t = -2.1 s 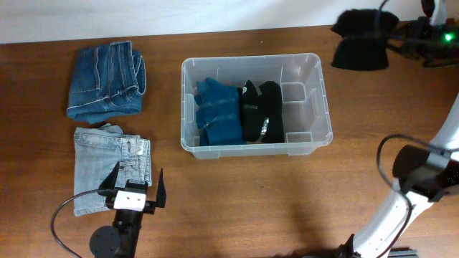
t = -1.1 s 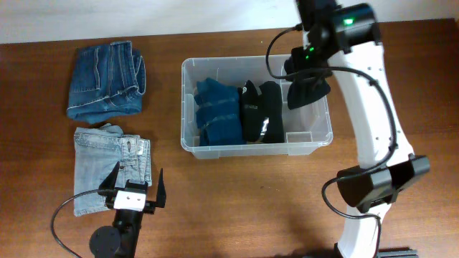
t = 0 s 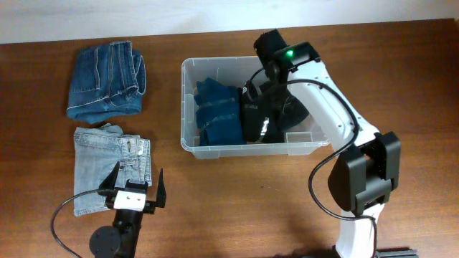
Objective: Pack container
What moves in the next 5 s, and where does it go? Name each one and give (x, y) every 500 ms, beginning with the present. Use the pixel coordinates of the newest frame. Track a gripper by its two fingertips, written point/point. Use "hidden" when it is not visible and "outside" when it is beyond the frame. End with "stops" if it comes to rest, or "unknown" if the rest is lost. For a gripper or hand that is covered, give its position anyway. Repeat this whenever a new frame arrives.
black rolled garment: (286, 106) (283, 114) (285, 114) (290, 112) (292, 112) (292, 113) (292, 111) (294, 97) (284, 88) (280, 93) (284, 104)
robot's right gripper: (291, 99)/(293, 98) (256, 105)/(257, 105) (275, 104)/(287, 100) (293, 102)/(306, 99) (294, 111)/(308, 107) (293, 115)/(306, 113) (299, 117)/(299, 117) (300, 92)/(300, 92) (283, 88)/(284, 88) (276, 94)/(299, 90) (275, 93)/(306, 88)

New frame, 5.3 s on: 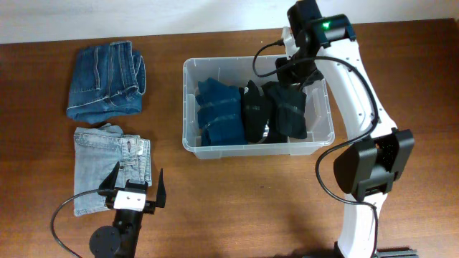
robot's left gripper: (120, 163)/(160, 170) (120, 163)/(160, 170) (120, 163)/(160, 170) (120, 163)/(160, 170) (120, 163)/(160, 170) (120, 163)/(160, 170) (120, 163)/(160, 170) (120, 163)/(160, 170) (114, 157)/(158, 165) (40, 123)/(88, 117) (40, 156)/(76, 142)
robot's right gripper: (284, 85)/(289, 84) (280, 106)/(280, 106) (278, 111)/(279, 111) (274, 105)/(287, 105) (305, 70)/(344, 67) (395, 80)/(444, 94) (446, 112)/outside stops

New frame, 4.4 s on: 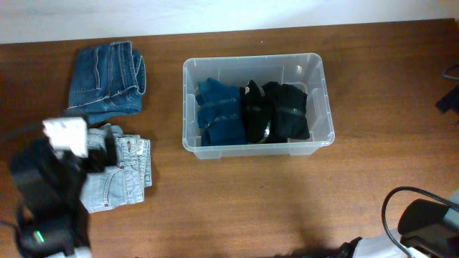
light blue folded jeans: (111, 169) (111, 169) (111, 169) (111, 169) (111, 169) (114, 168) (120, 166) (110, 146) (79, 99) (129, 70) (221, 69)
robot's left gripper: (56, 128)/(105, 126) (34, 154)/(73, 141) (64, 169)/(86, 152) (77, 177)/(96, 158) (83, 176)/(99, 158) (97, 175)/(102, 169) (101, 169)/(102, 167) (88, 149)/(89, 148) (65, 108)/(66, 108) (116, 76)/(118, 77) (210, 60)/(212, 59)

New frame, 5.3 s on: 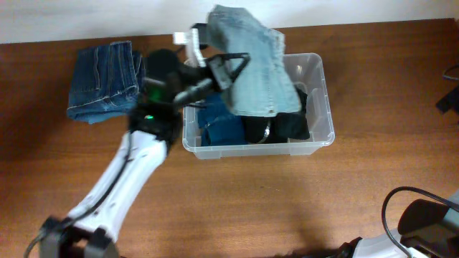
light blue folded jeans: (255, 66) (288, 79) (285, 90) (280, 99) (276, 104) (275, 105) (275, 105) (274, 106) stops
robot's left gripper: (248, 58)/(250, 57) (280, 71)/(283, 70) (283, 82)/(285, 81) (272, 95)/(281, 92) (257, 102)/(285, 99) (221, 91)/(252, 92) (244, 73)/(245, 74) (248, 103)/(248, 103) (253, 98)/(253, 98) (278, 120)/(278, 120) (280, 123)/(280, 123)

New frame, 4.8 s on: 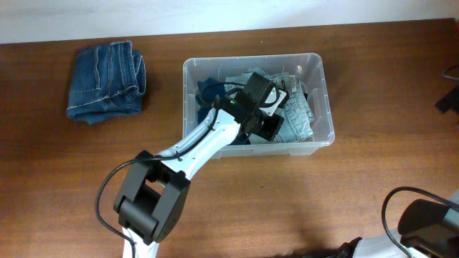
dark blue folded jeans: (107, 82) (107, 82) (107, 82) (107, 82) (107, 82) (107, 82) (107, 82) (111, 82) (120, 82) stops
robot's left gripper: (277, 128)/(277, 128) (288, 87)/(288, 87) (275, 87)/(275, 87) (276, 86)/(276, 86) (228, 51)/(263, 62) (82, 44)/(121, 35) (88, 83)/(88, 83) (101, 101)/(101, 101) (120, 98)/(120, 98) (82, 102)/(109, 84) (72, 102)/(96, 81)

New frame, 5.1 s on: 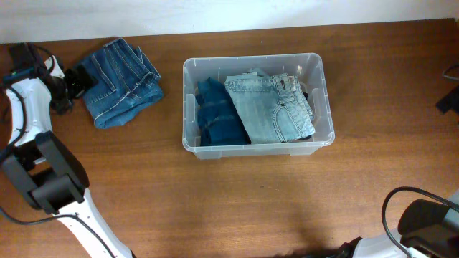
dark blue folded jeans: (120, 82) (120, 82) (121, 82) (123, 81) (114, 65) (156, 50) (236, 65) (278, 86) (270, 93) (254, 93) (241, 93)
robot's left gripper: (76, 101)/(98, 81) (87, 107)/(107, 87) (97, 100)/(107, 89) (105, 97)/(106, 96) (100, 68)/(102, 66) (126, 37)/(129, 36) (229, 61)/(232, 62) (273, 78)/(276, 78) (259, 84)/(262, 84) (229, 80)/(233, 80) (213, 84)/(226, 81)

